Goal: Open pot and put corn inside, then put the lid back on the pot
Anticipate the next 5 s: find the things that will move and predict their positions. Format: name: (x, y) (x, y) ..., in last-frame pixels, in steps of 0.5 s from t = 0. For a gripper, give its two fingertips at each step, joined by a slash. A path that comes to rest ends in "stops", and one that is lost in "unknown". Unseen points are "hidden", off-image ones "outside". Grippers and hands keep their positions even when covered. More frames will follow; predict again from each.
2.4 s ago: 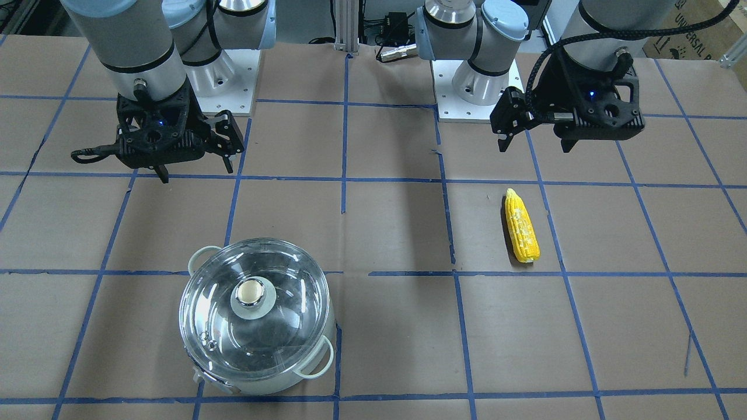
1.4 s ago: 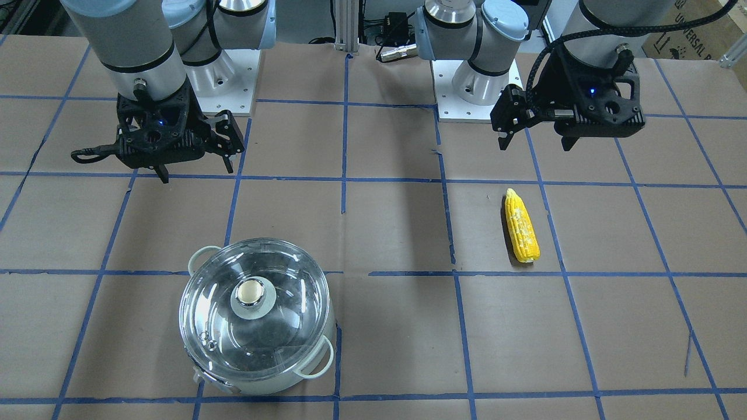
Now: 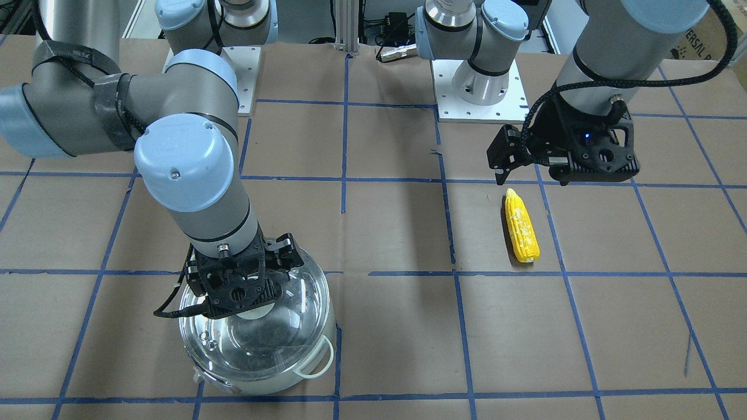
glass pot lid with knob: (253, 307) (253, 307) (252, 305) (235, 276) (218, 248) (204, 218) (191, 186) (184, 165) stops
robot's right gripper: (292, 260)/(239, 273) (291, 268)/(239, 281) (288, 269)/(243, 281) (274, 272)/(245, 279) (254, 236)/(223, 243) (220, 160)/(188, 166) (212, 136)/(182, 141) (212, 129)/(182, 133) stops

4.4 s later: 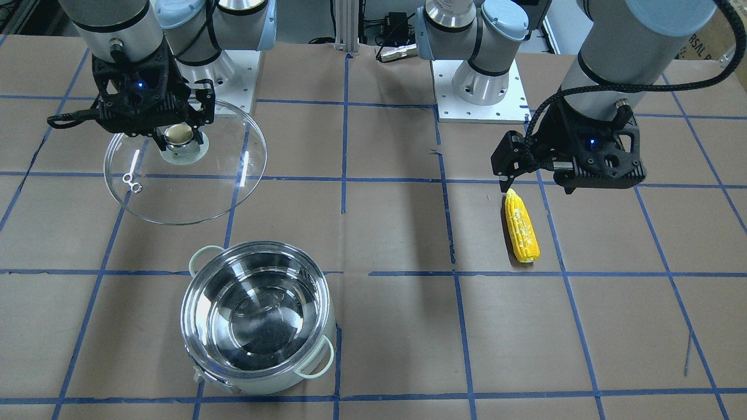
robot's left gripper: (565, 188)/(507, 186) (564, 192)/(506, 190) (562, 197)/(505, 195) (562, 204)/(505, 201) stops

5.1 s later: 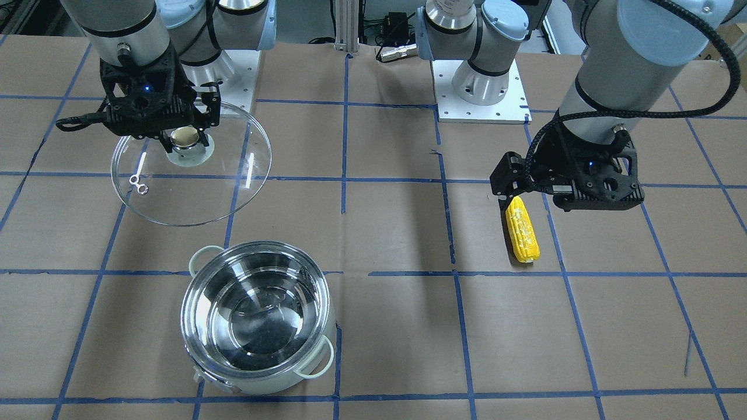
robot's left gripper: (563, 206)/(505, 204) (564, 206)/(506, 204) (564, 206)/(506, 204) (565, 206)/(506, 204) (565, 206)/(506, 204) (566, 205)/(507, 203) (565, 204)/(506, 202) (565, 204)/(506, 203) (563, 210)/(505, 208) (564, 220)/(506, 218) (567, 223)/(508, 220)

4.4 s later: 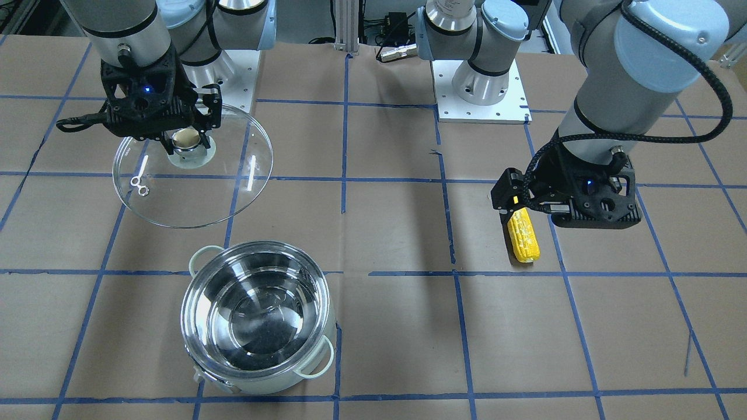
glass pot lid with knob: (193, 167) (193, 167) (193, 168) (191, 164) (186, 149) (180, 133) (180, 139) (182, 153) (180, 173) (181, 180) (183, 180)
robot's left gripper: (564, 220)/(506, 218) (566, 223)/(507, 221) (568, 219)/(509, 217) (580, 218)/(523, 216) (579, 212)/(520, 210) (580, 198)/(521, 196) (579, 194)/(521, 195) (597, 196)/(540, 201) (605, 230)/(547, 235) (613, 230)/(553, 234) (616, 238)/(558, 243)
robot's right gripper: (220, 132)/(190, 136) (220, 132)/(190, 136) (220, 132)/(190, 136) (220, 133)/(190, 137) (217, 129)/(186, 134) (209, 89)/(177, 93) (211, 91)/(180, 95) (210, 115)/(179, 119) (211, 144)/(180, 147) stops

